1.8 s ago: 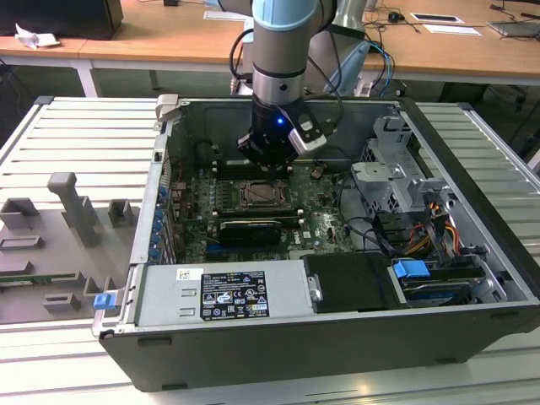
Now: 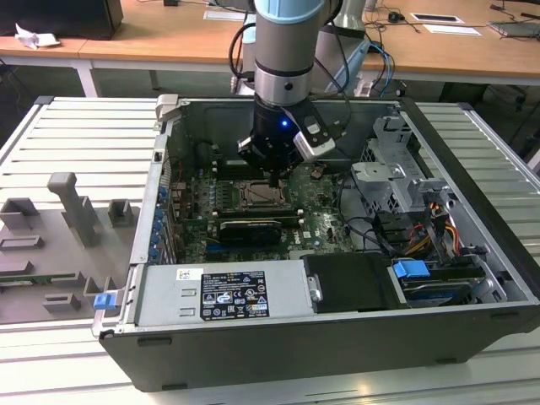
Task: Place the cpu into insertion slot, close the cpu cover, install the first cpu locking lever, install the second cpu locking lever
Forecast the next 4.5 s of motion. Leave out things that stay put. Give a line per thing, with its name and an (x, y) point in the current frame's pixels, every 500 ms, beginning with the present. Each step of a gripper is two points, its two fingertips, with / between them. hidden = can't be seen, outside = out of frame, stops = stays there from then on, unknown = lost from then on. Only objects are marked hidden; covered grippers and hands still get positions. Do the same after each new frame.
gripper: (274, 188)/(274, 188) (275, 194)/(275, 194) (275, 199)/(275, 199) (266, 202)/(265, 202) (255, 205)/(255, 205) (252, 207)/(252, 207) (248, 209)/(248, 209) (244, 210)/(243, 210) (242, 210)/(242, 211) (238, 211)/(238, 211)

